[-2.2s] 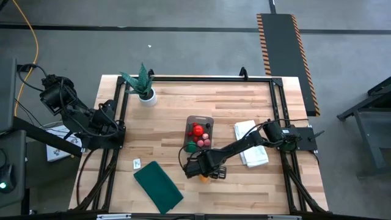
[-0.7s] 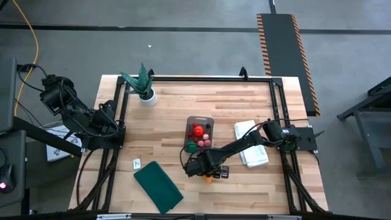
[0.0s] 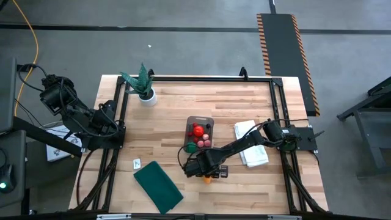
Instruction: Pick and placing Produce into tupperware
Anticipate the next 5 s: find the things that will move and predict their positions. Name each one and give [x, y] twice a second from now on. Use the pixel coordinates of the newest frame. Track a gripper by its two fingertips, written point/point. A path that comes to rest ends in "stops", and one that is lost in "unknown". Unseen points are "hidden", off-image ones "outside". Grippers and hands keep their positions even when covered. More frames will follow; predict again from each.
orange toy fruit: [207, 178] [200, 180] [191, 176] [188, 165] [189, 154] [192, 145] [196, 139] [200, 133] stops
robot's right gripper: [204, 175]/[211, 176] [196, 178]/[204, 178] [186, 174]/[194, 173] [183, 162]/[191, 162] [184, 153]/[192, 152] [195, 141]/[203, 140] [197, 133]/[204, 131] [197, 129]/[204, 127] stops

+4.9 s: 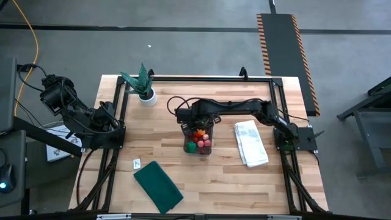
orange toy fruit: [200, 131] [200, 134] [199, 141] [198, 141] [197, 140] [195, 139] stops
robot's left gripper: [124, 133]/[124, 134] [124, 133]/[124, 133] [124, 133]/[124, 133] [124, 133]/[123, 133] [126, 129]/[126, 129] [110, 107]/[110, 108] [103, 93]/[103, 93] [95, 79]/[94, 79] [66, 84]/[65, 85] [70, 89]/[70, 89] [86, 83]/[86, 83]
robot's right gripper: [197, 129]/[204, 126] [196, 134]/[203, 131] [195, 137]/[202, 134] [194, 139]/[202, 135] [193, 141]/[202, 136] [190, 136]/[199, 130] [185, 131]/[189, 127] [189, 128]/[189, 128] [191, 129]/[191, 129] stops

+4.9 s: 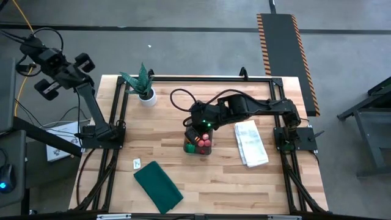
robot's left gripper: [81, 84]/[81, 84] [84, 75]/[84, 75] [94, 71]/[94, 71] [73, 61]/[73, 61] [96, 76]/[96, 76] [91, 89]/[91, 89] [114, 97]/[114, 97] [137, 105]/[137, 105] [149, 111]/[149, 111] [152, 114]/[152, 114] [155, 121]/[155, 121]
robot's right gripper: [192, 129]/[192, 129] [192, 129]/[192, 129] [192, 128]/[192, 128] [193, 127]/[193, 127] [193, 125]/[193, 125] [193, 125]/[193, 125] [193, 127]/[193, 127] [195, 128]/[195, 128] [196, 123]/[196, 123] [199, 115]/[199, 115] [200, 114]/[200, 114]

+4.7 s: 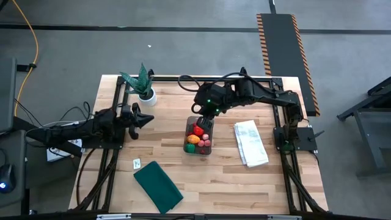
robot's right gripper: [199, 114]/[199, 114] [198, 117]/[198, 117] [188, 99]/[188, 99] [210, 105]/[210, 105] [257, 87]/[257, 87] [308, 73]/[308, 73] [261, 100]/[261, 100] [252, 114]/[252, 114] [262, 116]/[262, 116] [257, 121]/[257, 121] [249, 130]/[249, 130]

